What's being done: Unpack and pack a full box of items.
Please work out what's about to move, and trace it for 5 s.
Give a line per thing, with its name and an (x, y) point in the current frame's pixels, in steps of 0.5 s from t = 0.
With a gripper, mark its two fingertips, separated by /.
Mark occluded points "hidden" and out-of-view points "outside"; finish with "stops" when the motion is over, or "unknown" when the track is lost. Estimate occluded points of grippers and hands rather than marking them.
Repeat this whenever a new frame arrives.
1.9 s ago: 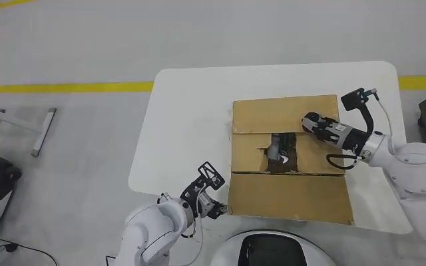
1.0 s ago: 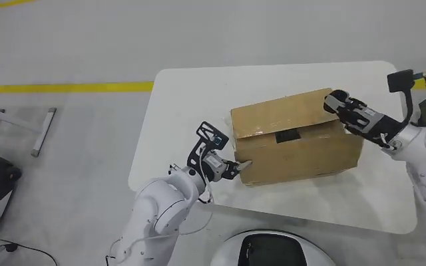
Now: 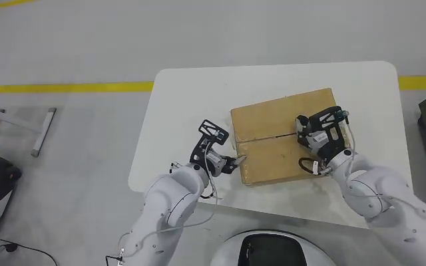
robot's left gripper: (209, 136)/(246, 160) (195, 142)/(232, 168) (194, 145)/(228, 172) (206, 135)/(238, 163) (206, 128)/(239, 154) (203, 120)/(239, 145) (209, 111)/(247, 138) (229, 99)/(264, 131) (252, 95)/(284, 129) (273, 93)/(302, 128) (294, 89)/(321, 126)
robot's right gripper: (294, 120)/(294, 120) (293, 119)/(293, 119) (291, 121)/(292, 121) (291, 123)/(291, 123) (292, 122)/(292, 122) (290, 123)/(291, 123) (295, 119)/(295, 119) (349, 104)/(349, 104) (377, 110)/(377, 110) (399, 114)/(400, 114) (419, 116)/(419, 116)

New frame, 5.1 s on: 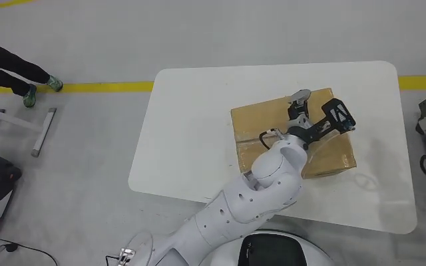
brown cardboard box: (292, 138) (292, 138) (292, 138) (292, 138) (292, 138) (292, 138) (292, 138) (292, 138) (290, 139) (284, 141) (278, 143)
robot's left gripper: (299, 88)/(325, 126) (291, 79)/(323, 116) (194, 101)/(239, 121) (150, 128)/(198, 139) (147, 134)/(193, 145) (156, 130)/(201, 143) (162, 129)/(206, 143) (165, 127)/(209, 142) (168, 125)/(212, 142) (168, 125)/(213, 141) (191, 127)/(241, 153)
robot's right gripper: (421, 118)/(421, 118) (404, 115)/(404, 115) (342, 117)/(342, 117) (261, 136)/(261, 136) (250, 137)/(250, 137) (277, 129)/(277, 129) (305, 120)/(305, 120) (346, 109)/(347, 108) (362, 130)/(362, 130) (339, 138)/(339, 138) (383, 143)/(410, 137)

